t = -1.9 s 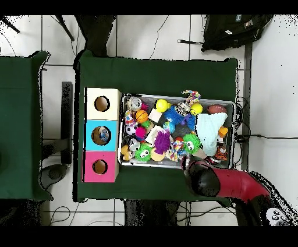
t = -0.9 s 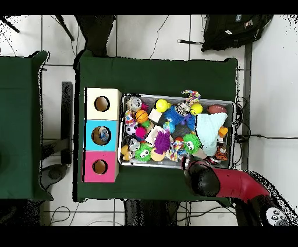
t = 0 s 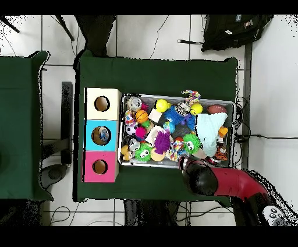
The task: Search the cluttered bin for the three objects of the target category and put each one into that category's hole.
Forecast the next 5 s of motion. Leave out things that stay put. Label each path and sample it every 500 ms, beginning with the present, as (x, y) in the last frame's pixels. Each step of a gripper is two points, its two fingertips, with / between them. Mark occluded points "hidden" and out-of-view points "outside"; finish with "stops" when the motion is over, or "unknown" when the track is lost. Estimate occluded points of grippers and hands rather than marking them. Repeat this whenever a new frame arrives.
gripper: (187, 158)/(197, 159) (187, 159)/(196, 159) (185, 158)/(194, 158) (183, 155)/(192, 156) (180, 156)/(188, 157) (177, 156)/(185, 156) (177, 156)/(186, 156) (179, 156)/(185, 156) (180, 155)/(185, 155) (186, 153)/(187, 153) (190, 152)/(190, 152)

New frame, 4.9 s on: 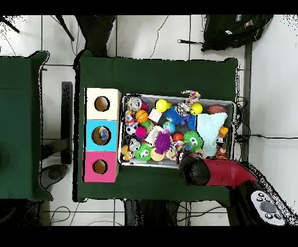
crushed silver and blue can: (187, 151) hidden hidden hidden hidden hidden hidden hidden (174, 131) stops
gripper: (189, 153)/(189, 153) (192, 149)/(193, 149) (195, 145)/(195, 145) (198, 142)/(198, 142) (199, 142)/(199, 142) (196, 144)/(196, 144) (190, 141)/(190, 141) (182, 137)/(182, 137) (174, 133)/(174, 133) (170, 133)/(172, 134) (167, 133)/(178, 135)

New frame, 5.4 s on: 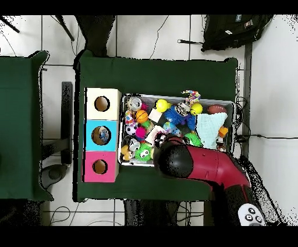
gripper: (168, 135)/(178, 137) (168, 136)/(178, 137) (168, 134)/(177, 136) (170, 130)/(179, 131) (170, 125)/(179, 127) (168, 123)/(177, 125) (172, 126)/(181, 128) (177, 128)/(186, 130) (177, 131)/(186, 132) (175, 130)/(184, 131) (176, 133)/(185, 134)

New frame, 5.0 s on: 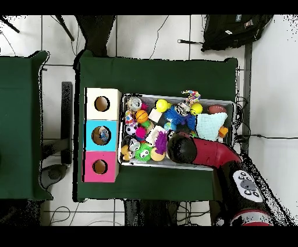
gripper: (176, 133)/(185, 134) (173, 138)/(182, 139) (172, 142)/(181, 143) (176, 144)/(185, 146) (175, 146)/(185, 147) (169, 147)/(178, 148) (165, 149)/(174, 150) (170, 148)/(179, 149) (181, 147)/(190, 149) (182, 147)/(191, 149) (178, 149)/(187, 151)

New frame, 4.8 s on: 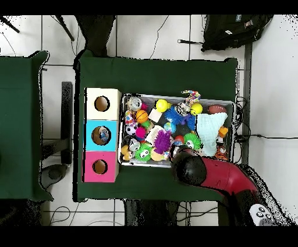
gripper: (179, 148)/(189, 150) (177, 150)/(186, 151) (175, 142)/(184, 144) (177, 127)/(186, 130) (183, 120)/(192, 123) (188, 124)/(197, 127) (186, 127)/(194, 130) (179, 130)/(187, 134) (174, 132)/(182, 135) (178, 134)/(186, 138) (179, 136)/(187, 140)

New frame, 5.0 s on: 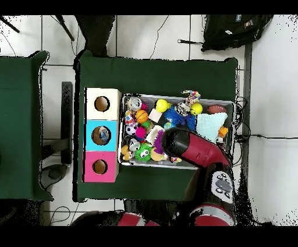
gripper: (179, 136)/(187, 140) (171, 137)/(179, 141) (163, 135)/(171, 139) (166, 136)/(174, 140) (186, 138)/(194, 143) (195, 142)/(203, 147) (194, 142)/(201, 147) (193, 141)/(201, 147) (191, 142)/(199, 148) (187, 148)/(194, 154) (188, 152)/(195, 157)

